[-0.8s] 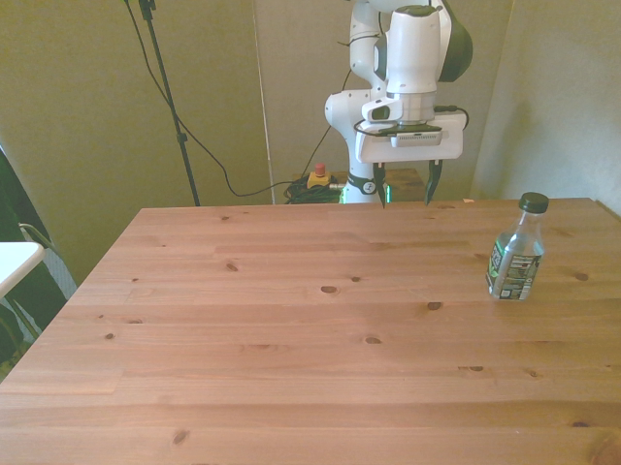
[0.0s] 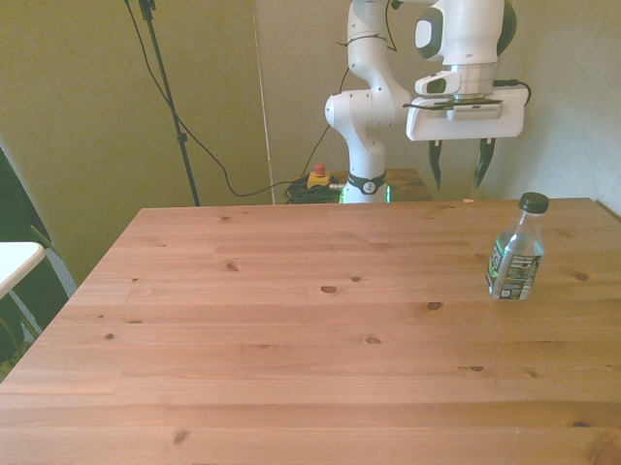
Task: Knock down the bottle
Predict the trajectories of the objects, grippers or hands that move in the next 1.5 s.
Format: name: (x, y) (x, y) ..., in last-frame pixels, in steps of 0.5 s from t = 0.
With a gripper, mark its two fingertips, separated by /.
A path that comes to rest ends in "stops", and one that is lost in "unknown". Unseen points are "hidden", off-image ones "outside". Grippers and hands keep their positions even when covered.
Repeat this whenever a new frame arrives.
clear plastic bottle with dark cap: (515, 254) (515, 254) (515, 254) (527, 266)
robot gripper: (439, 189)/(476, 187) (479, 201)/(502, 201) (517, 210)/(521, 210) (532, 237)/(536, 237)

